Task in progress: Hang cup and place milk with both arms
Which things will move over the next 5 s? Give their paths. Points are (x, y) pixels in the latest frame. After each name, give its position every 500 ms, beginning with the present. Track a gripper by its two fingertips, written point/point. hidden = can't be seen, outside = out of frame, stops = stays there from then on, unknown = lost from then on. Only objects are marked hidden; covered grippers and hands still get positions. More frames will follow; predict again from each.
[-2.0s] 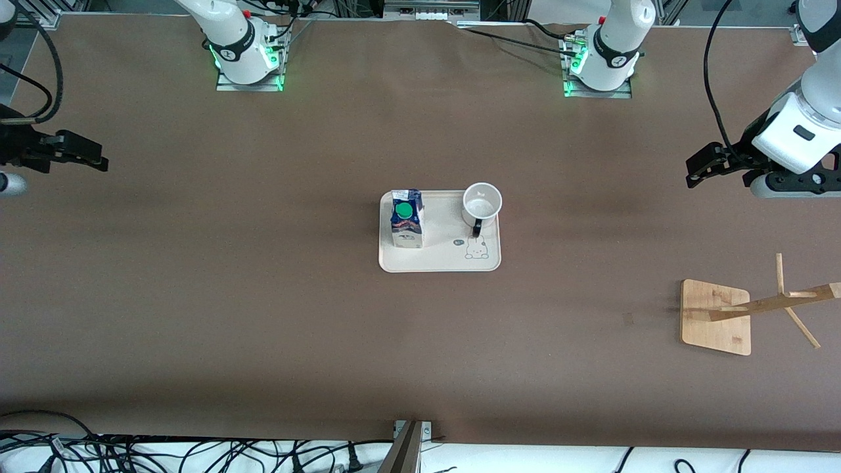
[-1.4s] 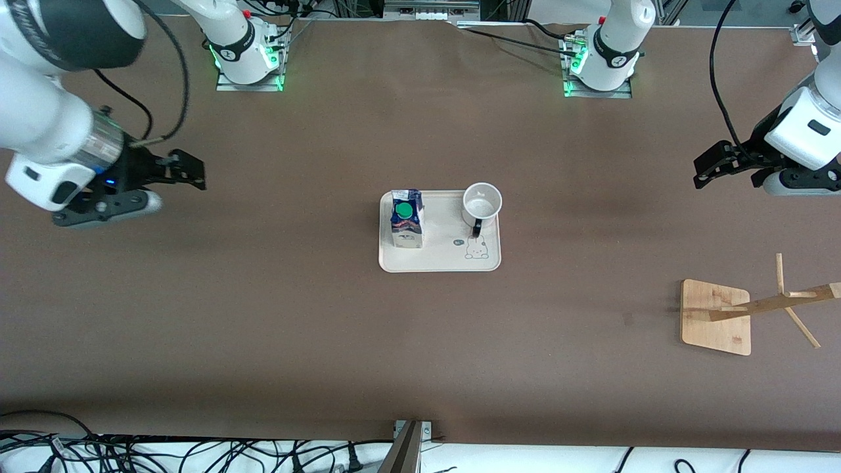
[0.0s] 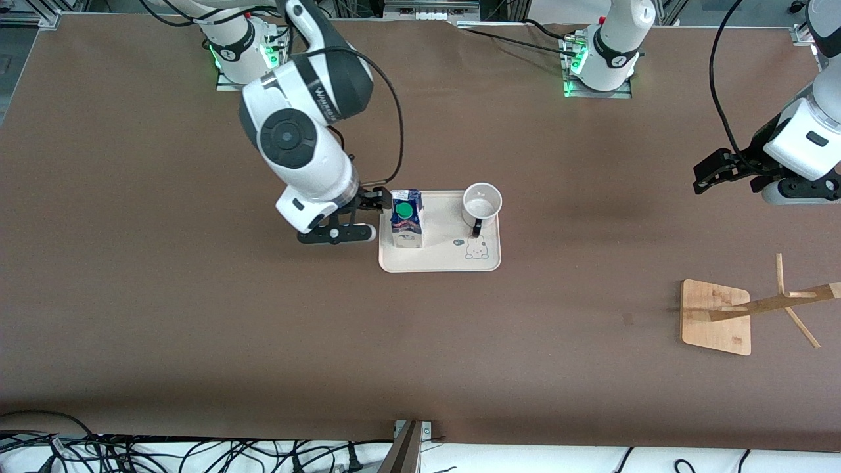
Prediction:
blue and white milk carton: (407, 219) (407, 219) (407, 219) (407, 219) (407, 219) (407, 219) (407, 219) (400, 219) (380, 218) (360, 217) (306, 214)
robot's left gripper: (698, 189)/(750, 188) (697, 190)/(750, 188) (697, 190)/(749, 189) (697, 190)/(749, 189) (697, 190)/(749, 189) (696, 191)/(748, 189) (696, 191)/(748, 190) (696, 191)/(748, 190) (695, 191)/(747, 190) (690, 194)/(742, 193) (666, 187)/(716, 189)
robot's right gripper: (336, 213)/(378, 211) (362, 210)/(404, 210) (373, 215)/(414, 217) (379, 212)/(419, 213) (380, 213)/(420, 215) (383, 212)/(422, 215) (385, 212)/(424, 213) (396, 213)/(414, 214) (393, 216)/(410, 217) (354, 198)/(374, 200) (253, 206)/(273, 207)

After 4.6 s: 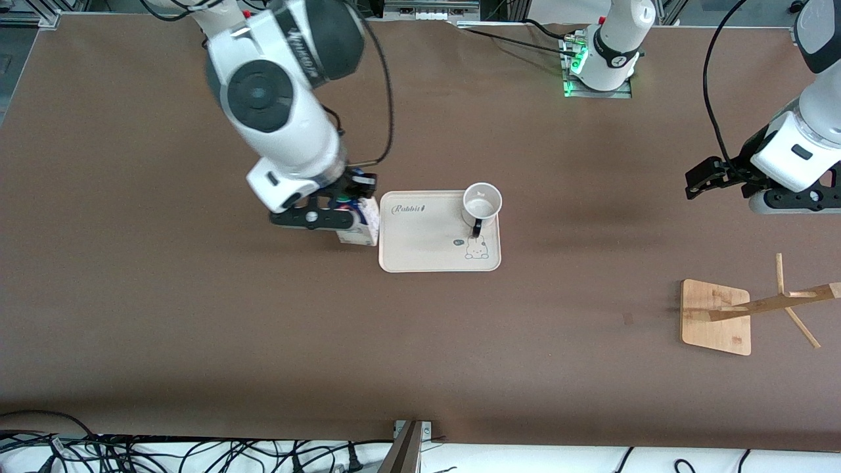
blue and white milk carton: (356, 217) (293, 213) (230, 210) (197, 211) (201, 219) (202, 225) stops
white smiley mug: (481, 208) (481, 208) (481, 208) (481, 208) hidden hidden hidden hidden hidden hidden (739, 262)
robot's left gripper: (690, 194)/(741, 193) (655, 186)/(705, 189) (589, 181)/(633, 185) (490, 181)/(532, 180) (450, 201)/(486, 201) (447, 200)/(479, 200) (461, 199)/(468, 199) (474, 214)/(477, 214) (601, 251)/(604, 251) (687, 247)/(691, 247) (727, 247)/(730, 247)
robot's right gripper: (337, 197)/(358, 199) (230, 205)/(251, 204) (170, 195)/(191, 192) (172, 209)/(191, 206) (180, 220)/(198, 218) (177, 222)/(198, 219) (160, 223)/(199, 219) (109, 210)/(154, 205) (76, 184)/(123, 180) (55, 171)/(106, 165) (47, 182)/(101, 177)

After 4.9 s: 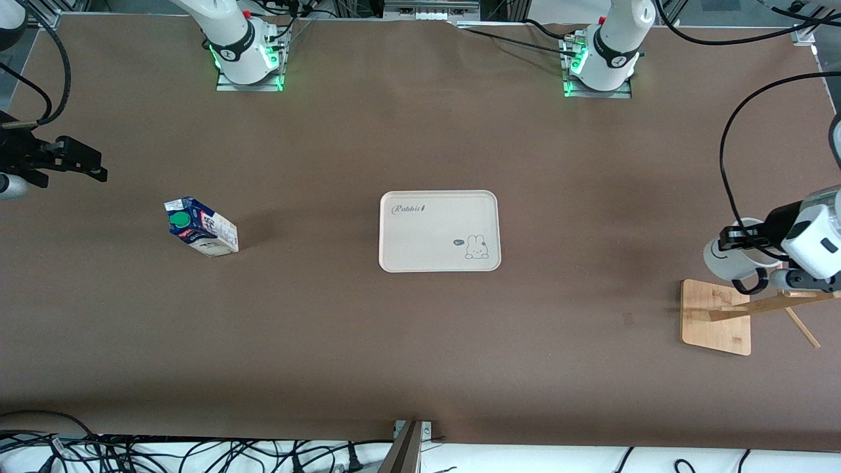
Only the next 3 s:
white smiley mug: (735, 260) (755, 268) (772, 270) (774, 286) (774, 310) stops
robot's left gripper: (718, 245)/(721, 245) (740, 250)/(744, 250) (761, 251)/(764, 251) (759, 254)/(764, 255) (740, 252)/(768, 256) (707, 218)/(753, 228) (704, 179)/(752, 189)

